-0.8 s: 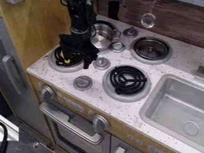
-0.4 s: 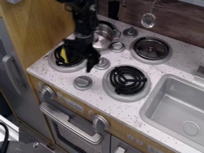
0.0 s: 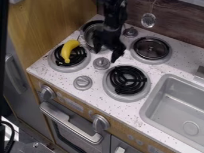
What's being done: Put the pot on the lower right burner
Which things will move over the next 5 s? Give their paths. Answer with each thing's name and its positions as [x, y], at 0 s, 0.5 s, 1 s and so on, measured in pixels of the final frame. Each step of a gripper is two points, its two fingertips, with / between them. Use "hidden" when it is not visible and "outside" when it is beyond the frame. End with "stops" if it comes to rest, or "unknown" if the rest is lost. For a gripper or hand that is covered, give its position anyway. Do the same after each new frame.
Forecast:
small silver pot: [99, 37] [99, 37] [99, 37] [101, 39] [99, 39] [99, 39] [99, 40] [100, 41] [100, 44] [102, 53] [112, 72]
black robot gripper: [97, 53]/[113, 62] [105, 41]/[120, 50] [93, 38]/[108, 47] [93, 48]/[108, 55] [99, 41]/[114, 48] [98, 45]/[113, 52] [98, 49]/[112, 56] [100, 51]/[110, 57] [108, 54]/[111, 56] [114, 64]/[117, 66] [124, 85]/[127, 88]

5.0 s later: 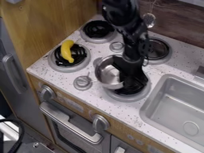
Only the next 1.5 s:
small silver pot: [112, 72] [122, 79] [128, 74] [127, 75]
black robot gripper: [124, 85]/[127, 88] [133, 90]/[136, 94] [140, 86]/[143, 89] [126, 77]/[141, 87]

